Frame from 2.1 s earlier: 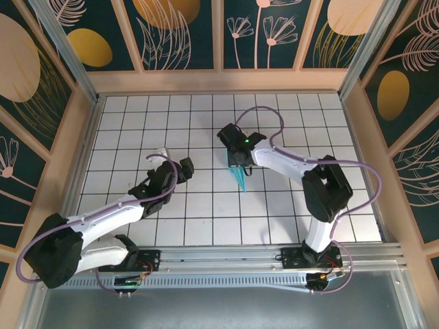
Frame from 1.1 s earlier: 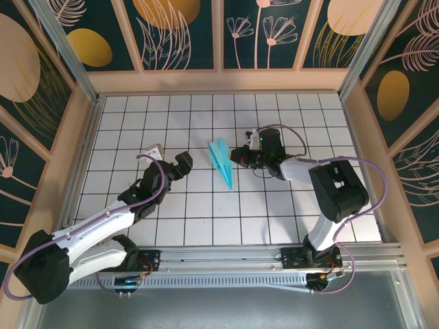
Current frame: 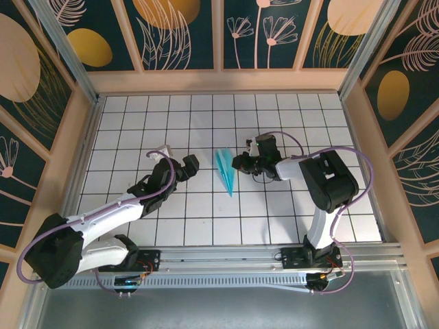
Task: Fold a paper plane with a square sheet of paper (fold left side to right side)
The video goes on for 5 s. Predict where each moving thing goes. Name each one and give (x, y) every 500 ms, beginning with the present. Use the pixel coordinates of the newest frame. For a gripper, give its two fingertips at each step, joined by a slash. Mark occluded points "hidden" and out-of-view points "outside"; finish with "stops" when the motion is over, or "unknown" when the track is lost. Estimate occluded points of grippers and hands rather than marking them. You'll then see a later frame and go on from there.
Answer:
robot's right gripper: (231, 165)/(232, 165) (233, 167)/(236, 168) (232, 157)/(241, 159) (223, 168)/(234, 168) (223, 170)/(233, 170) (224, 172)/(232, 172) (226, 175)/(231, 175) (226, 177)/(233, 176) stops

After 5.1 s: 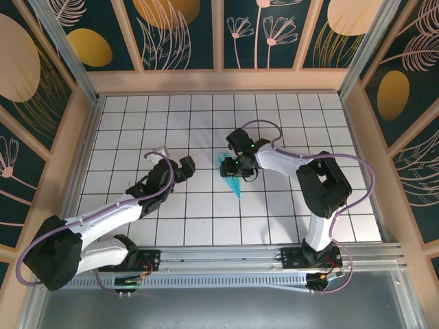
blue paper plane: (230, 172) (230, 172) (232, 172) (234, 172) (234, 170) (234, 164) (233, 159) (233, 151) (233, 145) stops
robot's left gripper: (166, 168)/(187, 160) (167, 167)/(188, 159) (167, 167)/(188, 159) (167, 168)/(189, 159) (168, 168)/(189, 160) (168, 168)/(189, 160) (166, 167)/(188, 159) (161, 164)/(184, 158) stops
robot's right gripper: (225, 174)/(235, 174) (227, 176)/(237, 176) (231, 175)/(237, 175) (234, 178)/(237, 178) (235, 180)/(237, 180) (233, 182)/(235, 182) (233, 175)/(233, 175) (236, 152)/(236, 152) stops

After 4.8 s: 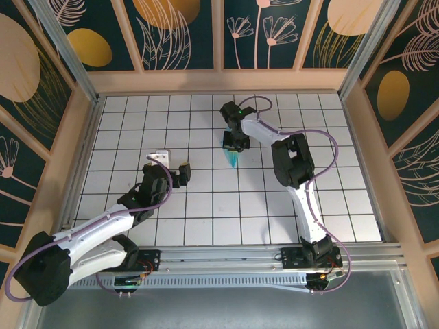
robot's left gripper: (159, 163)/(184, 164) (159, 164)/(184, 164) (159, 164)/(184, 164) (159, 164)/(184, 164) (159, 164)/(184, 165) (159, 165)/(184, 166) (159, 166)/(183, 166) (158, 165)/(182, 165) (149, 151)/(174, 148) (123, 146)/(147, 138) (117, 151)/(143, 145)
robot's right gripper: (233, 151)/(233, 151) (233, 151)/(234, 151) (230, 151)/(236, 151) (229, 149)/(236, 150) (228, 146)/(234, 148) (226, 148)/(234, 149) (227, 147)/(234, 148) (227, 142)/(237, 144) (248, 125)/(266, 129) (286, 129)/(308, 138) (303, 154)/(326, 163)

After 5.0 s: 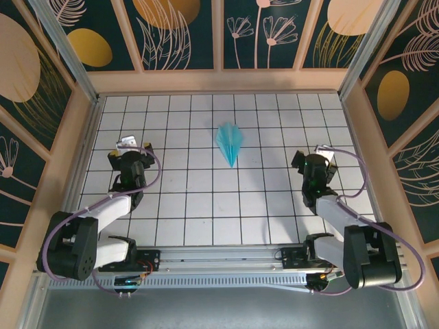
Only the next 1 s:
robot's right gripper: (303, 154)/(326, 163) (299, 149)/(322, 154) (300, 148)/(323, 153)

